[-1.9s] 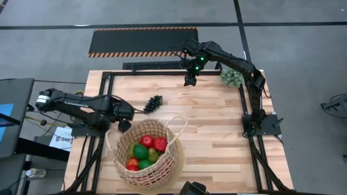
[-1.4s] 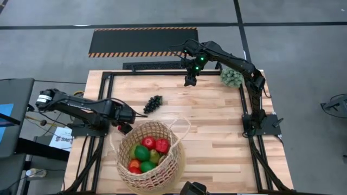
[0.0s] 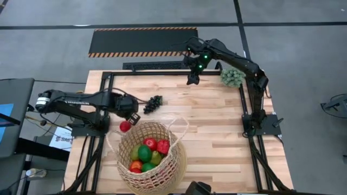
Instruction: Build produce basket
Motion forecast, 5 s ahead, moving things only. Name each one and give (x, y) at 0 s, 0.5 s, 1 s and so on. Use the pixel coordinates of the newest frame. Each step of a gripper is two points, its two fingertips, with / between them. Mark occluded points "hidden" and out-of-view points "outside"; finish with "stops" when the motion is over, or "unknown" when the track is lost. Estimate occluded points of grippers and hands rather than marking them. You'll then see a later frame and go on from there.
red apple: (125, 126) (125, 127) (124, 127) (126, 128) hidden hidden hidden (153, 134) (161, 135) (165, 135) (165, 135)
robot's left gripper: (130, 114)/(131, 115) (121, 119)/(126, 124) (120, 124)/(128, 130) (121, 123)/(129, 129) (125, 125)/(128, 128) (128, 114)/(132, 117) (140, 102)/(143, 105) (147, 128)/(148, 133) (151, 131)/(152, 141) (150, 83)/(156, 94) (148, 90)/(154, 99)
robot's right gripper: (187, 85)/(189, 78) (188, 84)/(190, 76) (188, 84)/(190, 77) (188, 84)/(190, 77) (189, 84)/(191, 77) (189, 84)/(191, 77) (193, 81)/(195, 73) (202, 79)/(203, 71) (206, 84)/(207, 75) stops

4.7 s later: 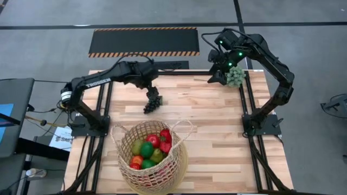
dark grape bunch: (153, 104) (153, 104) (156, 105) (160, 100) (162, 91) (150, 128) (142, 150) (134, 153) stops
robot's left gripper: (148, 81)/(155, 90) (149, 93)/(154, 102) (150, 102)/(154, 109) (154, 102)/(154, 102) (156, 91)/(157, 91) (143, 127)/(143, 127) (143, 139)/(143, 142) (148, 125)/(150, 136) (128, 77)/(131, 88) (126, 92)/(126, 101) (130, 102)/(129, 109)
robot's right gripper: (208, 83)/(209, 74) (207, 83)/(208, 74) (207, 83)/(208, 74) (207, 83)/(208, 74) (207, 83)/(208, 74) (205, 87)/(207, 78) (204, 97)/(205, 88) (224, 87)/(222, 72) (258, 67)/(261, 50) (245, 85)/(247, 75) (235, 91)/(237, 85)

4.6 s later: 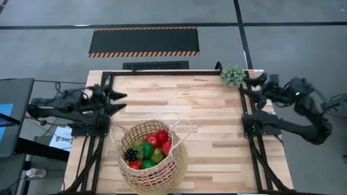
robot's left gripper: (128, 95)/(128, 104) (129, 102)/(129, 109) (133, 106)/(134, 113) (135, 108)/(136, 115) stops
robot's right gripper: (240, 88)/(242, 79) (232, 91)/(234, 85) (221, 101)/(220, 95) (218, 102)/(219, 95) stops

